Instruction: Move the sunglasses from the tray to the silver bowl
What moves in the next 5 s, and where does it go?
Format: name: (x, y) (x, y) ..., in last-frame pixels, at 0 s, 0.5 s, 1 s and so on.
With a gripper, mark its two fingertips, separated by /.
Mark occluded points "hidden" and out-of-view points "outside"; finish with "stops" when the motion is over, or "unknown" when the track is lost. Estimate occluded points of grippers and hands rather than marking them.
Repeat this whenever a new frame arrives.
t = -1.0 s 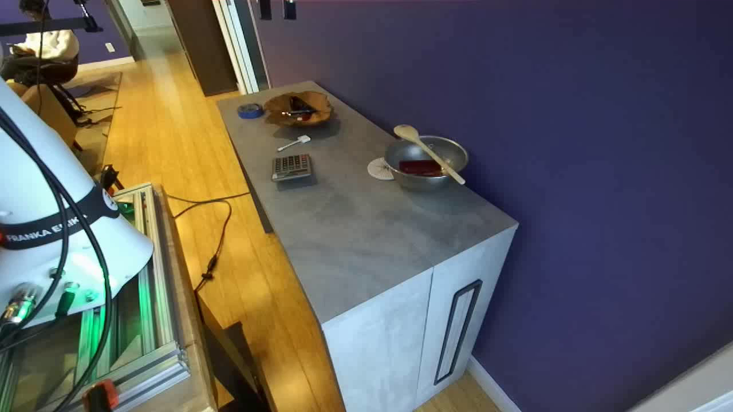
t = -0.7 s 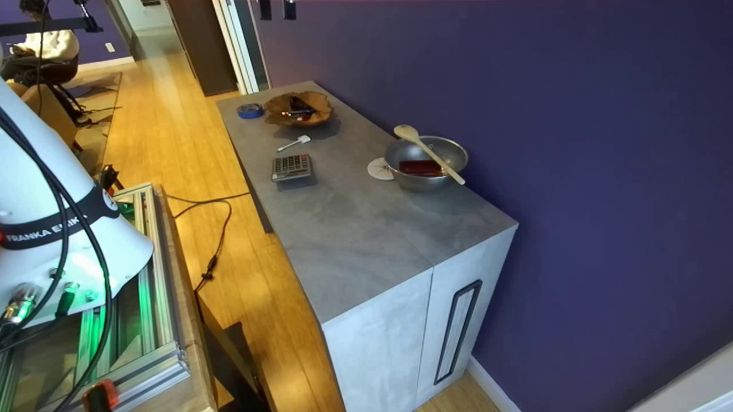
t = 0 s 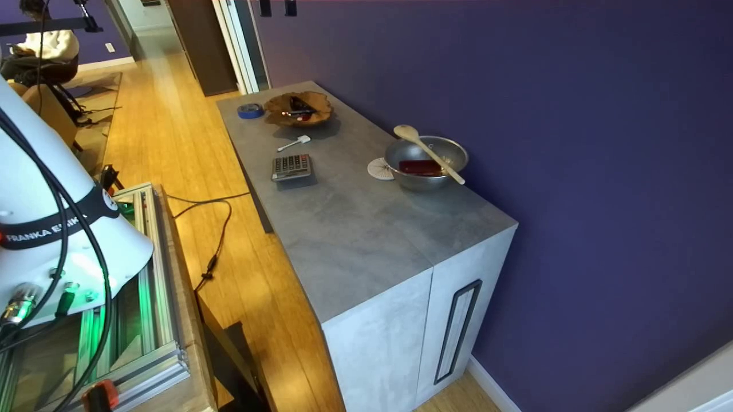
dark sunglasses: (300, 108) (300, 108) (300, 108) (300, 108) (300, 108) (300, 108) (300, 108) (300, 108) (299, 108) (296, 94) (283, 67)
gripper: (292, 16)/(269, 17) (258, 58)/(231, 55) (258, 74)/(233, 68) (269, 72)/(241, 69) (288, 78)/(262, 79) (297, 88)/(273, 90) (296, 92)/(283, 93) (295, 100)/(283, 101) (290, 101)/(289, 101) (287, 90)/(286, 90) (274, 58)/(272, 58)

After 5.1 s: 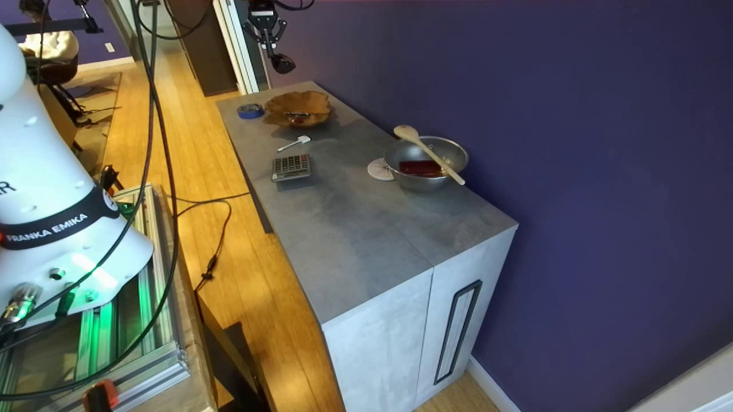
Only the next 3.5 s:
dark sunglasses: (282, 63) (281, 64) (289, 73) (303, 90) (311, 98) (363, 106) (398, 133) (407, 145)
gripper: (274, 57)/(272, 57) (274, 58)/(272, 58) (284, 64)/(282, 64) (298, 85)/(296, 85) (297, 88)/(295, 87) (346, 97)/(344, 97) (385, 125)/(382, 125) (390, 139)/(388, 140)

